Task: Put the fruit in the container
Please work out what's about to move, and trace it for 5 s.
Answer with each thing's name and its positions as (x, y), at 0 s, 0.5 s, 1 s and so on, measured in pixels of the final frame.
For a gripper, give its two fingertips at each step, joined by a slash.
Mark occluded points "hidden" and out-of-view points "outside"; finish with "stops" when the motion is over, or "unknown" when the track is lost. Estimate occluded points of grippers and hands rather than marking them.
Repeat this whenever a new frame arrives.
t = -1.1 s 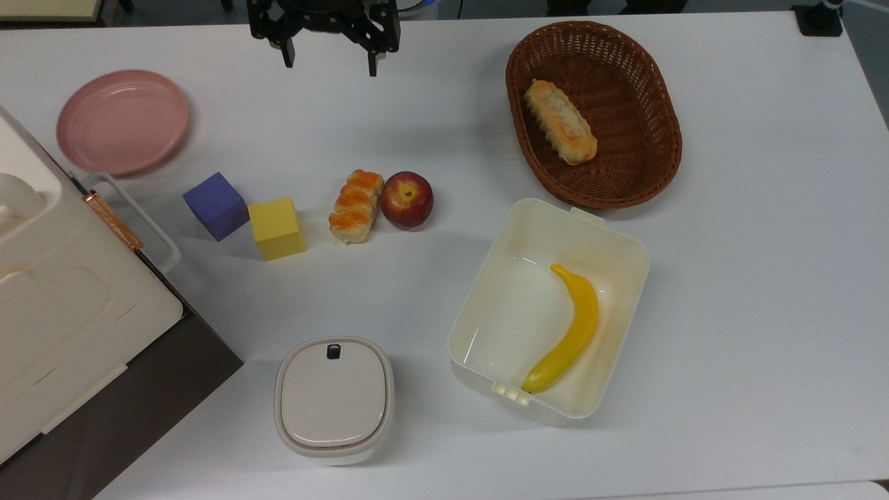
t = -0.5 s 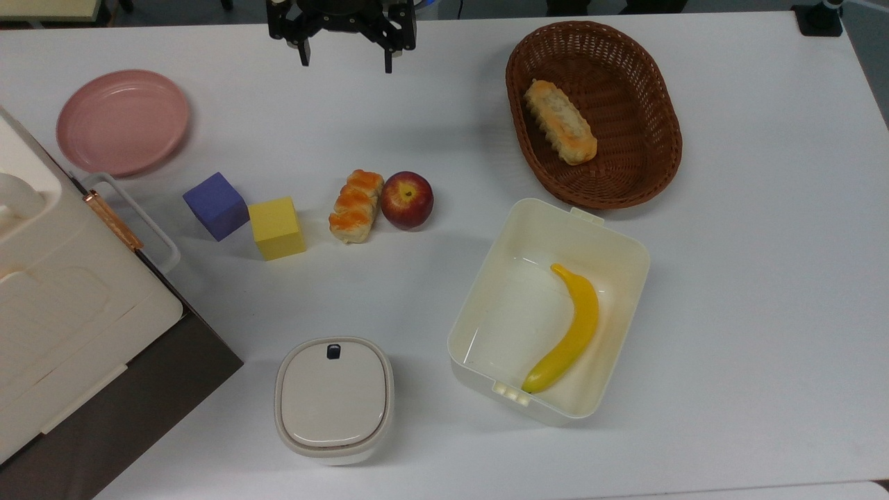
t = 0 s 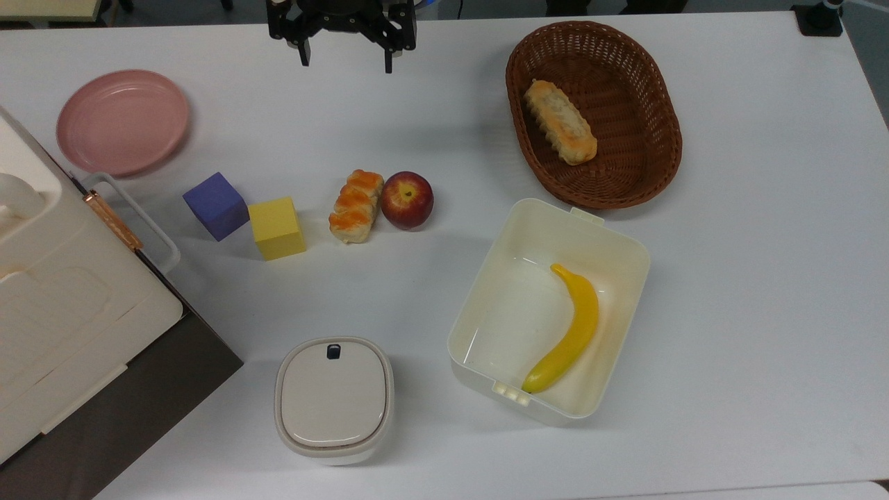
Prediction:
red apple: (407, 200) (407, 200) (407, 200) (407, 200) (407, 200) (407, 200) (411, 202) (411, 203) (441, 208) (503, 246) (543, 330)
gripper: (311, 59)/(385, 66) (313, 58)/(385, 72) (317, 90)/(386, 105) (318, 135)/(383, 149) (352, 156)/(414, 166) (379, 183)/(438, 190) (388, 195)/(440, 200) (386, 194)/(438, 201) (390, 194)/(450, 201) (479, 223)/(543, 222) (484, 230)/(557, 228)

